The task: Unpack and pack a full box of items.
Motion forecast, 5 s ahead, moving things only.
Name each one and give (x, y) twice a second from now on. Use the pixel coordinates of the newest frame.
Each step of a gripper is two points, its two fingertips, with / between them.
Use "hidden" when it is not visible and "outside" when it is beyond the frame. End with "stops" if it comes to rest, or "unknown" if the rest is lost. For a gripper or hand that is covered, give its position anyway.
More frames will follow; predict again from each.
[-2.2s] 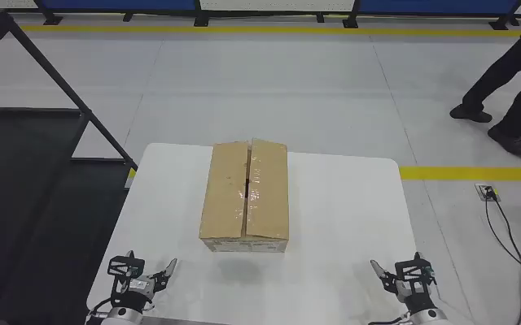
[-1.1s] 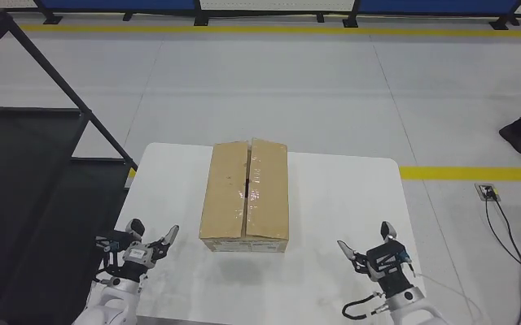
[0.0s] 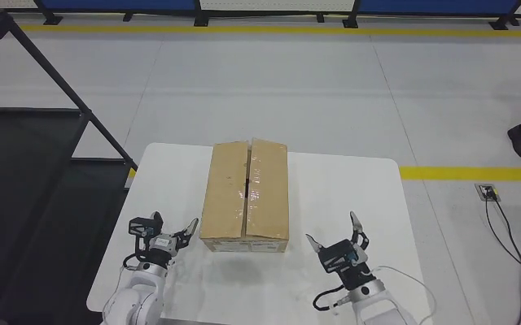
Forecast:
brown cardboard box: (246, 197) (253, 198) (259, 199) (262, 198) (265, 196) (267, 195) (269, 193) (272, 190) stops
robot's left gripper: (155, 213)/(199, 220) (178, 215)/(220, 229) (198, 218)/(238, 240) (227, 220)/(265, 251) (172, 213)/(218, 224) (148, 219)/(195, 221) (151, 218)/(197, 221) (151, 215)/(197, 219) (166, 213)/(212, 223) (154, 198)/(199, 199) (174, 175)/(214, 177)
robot's right gripper: (303, 237)/(354, 211) (281, 249)/(323, 216) (279, 246)/(317, 212) (286, 251)/(328, 216) (261, 267)/(300, 229) (255, 259)/(283, 225) (276, 253)/(308, 222) (296, 243)/(336, 216) (320, 235)/(371, 217) (313, 232)/(366, 210) (319, 226)/(363, 209)

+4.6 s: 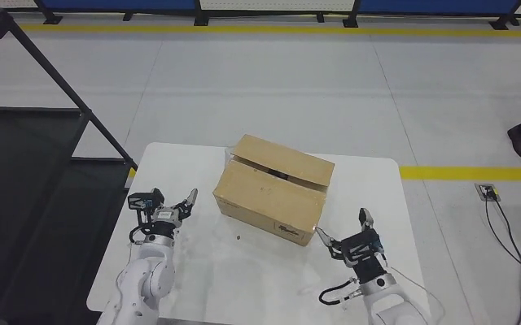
brown cardboard box: (274, 189) (274, 189) (278, 191) (284, 194) (285, 194) (285, 195) (286, 195) (287, 200) (288, 208) (291, 209) (296, 210)
robot's left gripper: (154, 191)/(198, 190) (179, 174)/(219, 178) (188, 178)/(227, 186) (196, 183)/(235, 196) (198, 191)/(236, 206) (194, 192)/(233, 207) (192, 193)/(231, 207) (192, 194)/(231, 207) (192, 194)/(231, 207) (199, 199)/(238, 217) (203, 206)/(241, 226)
robot's right gripper: (313, 230)/(364, 209) (321, 223)/(363, 209) (334, 206)/(348, 201) (348, 191)/(355, 189) (343, 188)/(341, 188) (340, 207)/(336, 194) (327, 204)/(329, 196) (327, 205)/(327, 205) (328, 217)/(328, 217) (353, 219)/(347, 200) (380, 222)/(367, 195)

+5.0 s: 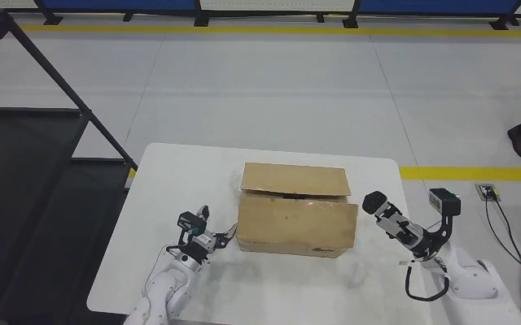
robot's left gripper: (203, 206)/(241, 226) (179, 201)/(219, 210) (204, 188)/(241, 204) (202, 180)/(240, 193) (186, 181)/(227, 191) (168, 202)/(210, 212) (186, 210)/(224, 230) (184, 200)/(225, 215) (163, 195)/(206, 205) (164, 193)/(206, 201) (157, 198)/(198, 203)
robot's right gripper: (380, 222)/(367, 195) (387, 231)/(374, 200) (387, 225)/(375, 199) (395, 228)/(381, 203) (391, 218)/(376, 196) (385, 212)/(371, 193) (381, 213)/(368, 193) (383, 216)/(369, 197) (384, 215)/(370, 197) (383, 214)/(369, 197) (380, 204)/(370, 197)

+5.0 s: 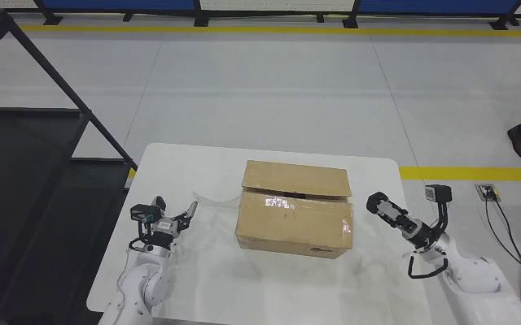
brown cardboard box: (296, 210) (296, 210) (281, 209) (274, 209) (274, 209) (273, 220) (272, 224) (272, 224) (272, 223) (272, 217) (272, 217)
robot's left gripper: (157, 198)/(198, 203) (143, 197)/(185, 196) (139, 199)/(181, 197) (143, 199)/(184, 199) (160, 190)/(201, 199) (187, 207)/(220, 241) (196, 219)/(226, 256) (196, 218)/(226, 255) (194, 216)/(225, 252) (199, 216)/(229, 254) (200, 218)/(229, 255)
robot's right gripper: (380, 204)/(370, 197) (355, 195)/(349, 198) (342, 196)/(335, 197) (341, 201)/(331, 196) (340, 228)/(318, 215) (322, 292)/(310, 259) (371, 219)/(331, 213) (334, 203)/(318, 215) (326, 168)/(314, 190) (320, 130)/(320, 153) (297, 134)/(313, 150)

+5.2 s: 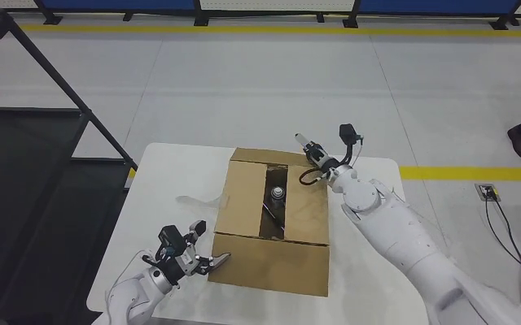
brown cardboard box: (272, 219) (273, 213) (273, 213) (273, 213) (273, 213) (270, 212) (264, 210) stops
robot's left gripper: (201, 219)/(230, 257) (177, 210)/(212, 236) (161, 208)/(198, 227) (167, 212)/(202, 234) (183, 210)/(220, 243) (178, 198)/(221, 219) (154, 202)/(196, 213) (150, 214)/(190, 220) (149, 210)/(190, 217) (141, 193)/(194, 212) (232, 180)/(275, 209)
robot's right gripper: (296, 134)/(313, 152) (275, 160)/(280, 172) (253, 194)/(269, 207) (243, 188)/(256, 205) (231, 177)/(238, 194) (212, 180)/(218, 193) (237, 184)/(231, 189) (302, 184)/(281, 184) (328, 189)/(300, 186) (355, 194)/(323, 191) (420, 218)/(373, 206)

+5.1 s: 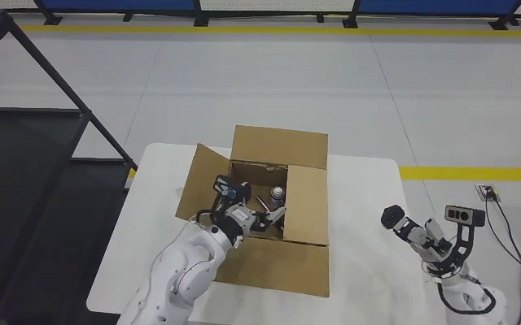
brown cardboard box: (262, 210) (262, 210) (262, 210) (262, 210) (270, 210) stops
robot's left gripper: (245, 184)/(286, 210) (255, 195)/(293, 217) (280, 208)/(310, 217) (298, 200)/(327, 213) (333, 200)/(367, 221) (345, 213)/(382, 234) (344, 190)/(378, 209) (263, 165)/(290, 186) (167, 196)/(180, 216) (148, 212)/(155, 230) (151, 207)/(146, 215)
robot's right gripper: (433, 222)/(384, 209) (438, 218)/(389, 207) (458, 213)/(406, 204) (463, 211)/(409, 203) (501, 215)/(438, 204) outside/(463, 211) outside/(461, 202) (434, 196)/(397, 185) (297, 201)/(309, 191) (278, 199)/(299, 190) (251, 209)/(287, 192)

